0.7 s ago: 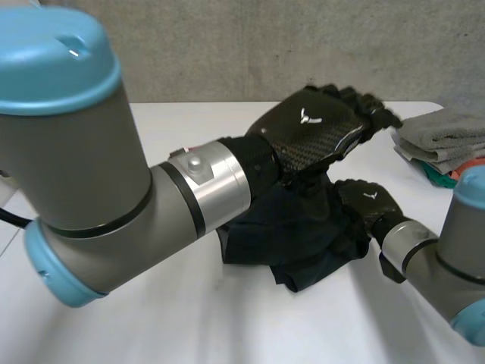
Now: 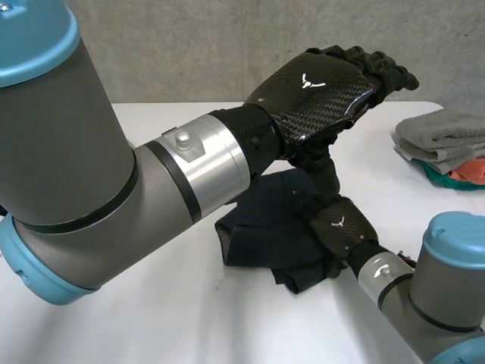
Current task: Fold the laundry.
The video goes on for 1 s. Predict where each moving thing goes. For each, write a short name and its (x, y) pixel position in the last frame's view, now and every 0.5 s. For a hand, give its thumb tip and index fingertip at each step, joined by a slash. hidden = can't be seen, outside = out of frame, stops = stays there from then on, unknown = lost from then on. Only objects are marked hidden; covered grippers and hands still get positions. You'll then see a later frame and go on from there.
dark navy towel: (281, 227) (316, 191) (444, 102)
left robot hand: (330, 193)/(415, 85) (325, 185)/(405, 70) (323, 148)/(408, 17)
right robot hand: (308, 230)/(296, 202) (312, 213)/(299, 194) outside

